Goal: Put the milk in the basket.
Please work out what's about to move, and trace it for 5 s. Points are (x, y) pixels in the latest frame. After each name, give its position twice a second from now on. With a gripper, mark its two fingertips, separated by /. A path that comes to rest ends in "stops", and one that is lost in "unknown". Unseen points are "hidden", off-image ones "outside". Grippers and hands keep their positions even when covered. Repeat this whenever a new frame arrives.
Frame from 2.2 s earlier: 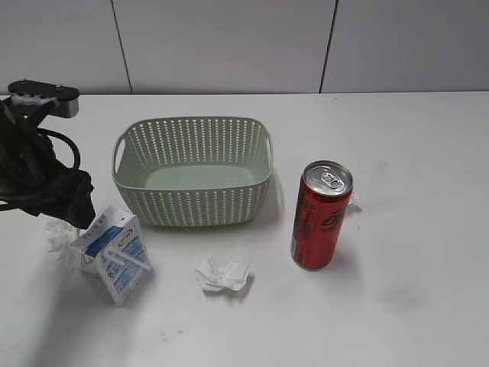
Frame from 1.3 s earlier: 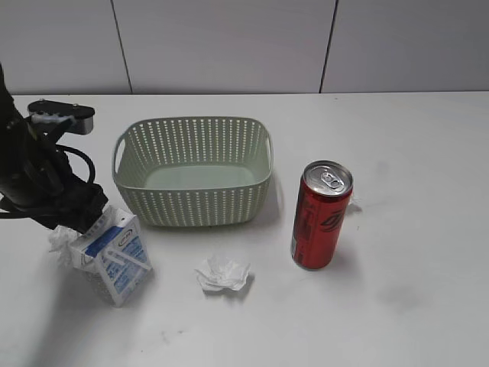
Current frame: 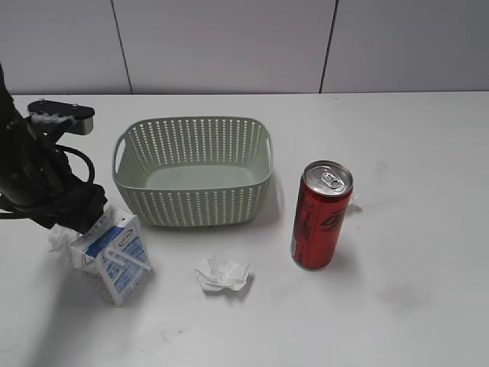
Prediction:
robot's left gripper: (62, 223)/(100, 237) (39, 204)/(81, 220) outside/(23, 169) outside outside outside stops

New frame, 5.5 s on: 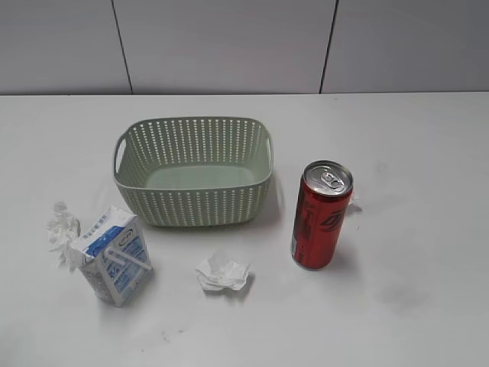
blue and white milk carton: (112, 256) (112, 256) (112, 256) (112, 256) (112, 256) (112, 256) (107, 254) (98, 251) (98, 229) (126, 146) (151, 127)
robot's left gripper: outside outside outside/(47, 214) (57, 211)/(102, 237) (81, 232)/(122, 256) (97, 246)/(135, 270) (106, 257)/(134, 274) (108, 251)/(129, 264) (94, 228)/(115, 240) (124, 114)/(148, 124) (156, 126)/(177, 137)

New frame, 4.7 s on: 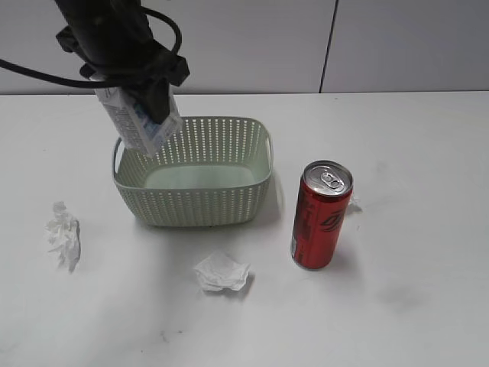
blue and white milk carton: (138, 109) (163, 142) (178, 161) stops
robot's left gripper: (139, 109)/(162, 119) (168, 140)/(188, 150) (177, 168)/(195, 178) (172, 161)/(205, 179) (172, 113)/(209, 130) outside/(160, 15) outside/(8, 36) outside outside stops

